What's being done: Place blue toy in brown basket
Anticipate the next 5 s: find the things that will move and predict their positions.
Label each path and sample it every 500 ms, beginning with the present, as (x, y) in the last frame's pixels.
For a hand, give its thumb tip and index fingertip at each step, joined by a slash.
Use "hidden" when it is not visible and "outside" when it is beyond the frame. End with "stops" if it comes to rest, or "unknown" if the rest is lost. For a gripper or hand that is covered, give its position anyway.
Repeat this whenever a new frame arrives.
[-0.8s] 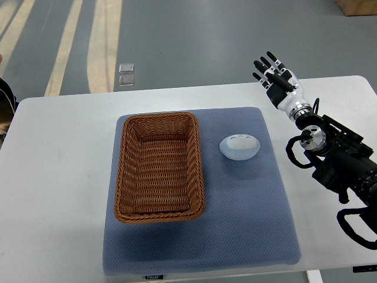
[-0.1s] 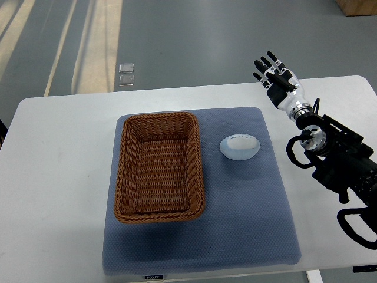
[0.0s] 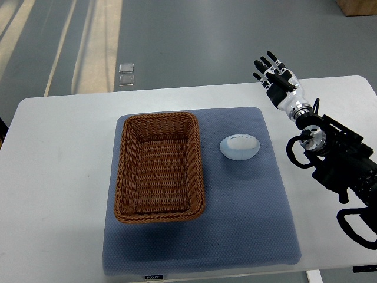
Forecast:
light blue plush toy: (240, 147) (240, 147) (240, 147) (240, 147) (240, 147) (240, 147) (240, 147) (243, 150) (232, 129) (209, 91) (172, 128)
five-fingered robot hand: (267, 74)/(268, 52) (266, 73)/(267, 51) (283, 58)/(285, 34) (264, 53)/(268, 18) (255, 82)/(250, 47) (253, 133)/(231, 104) (250, 160)/(221, 135) (244, 161)/(225, 142) (229, 135)/(216, 119) (207, 97)/(195, 78) (170, 133)/(158, 115)

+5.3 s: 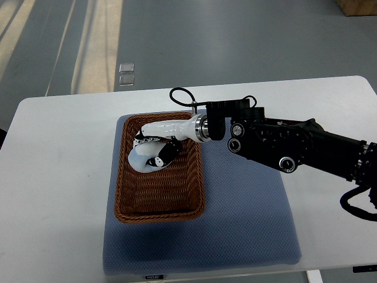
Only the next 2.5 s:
light blue plush toy: (148, 158) (148, 167) (147, 176) stops
five-fingered robot hand: (147, 163)/(134, 146) (153, 178)/(128, 156) (154, 152)/(129, 121) (198, 123)/(183, 95) (242, 95)/(238, 69) (277, 73)/(281, 48)

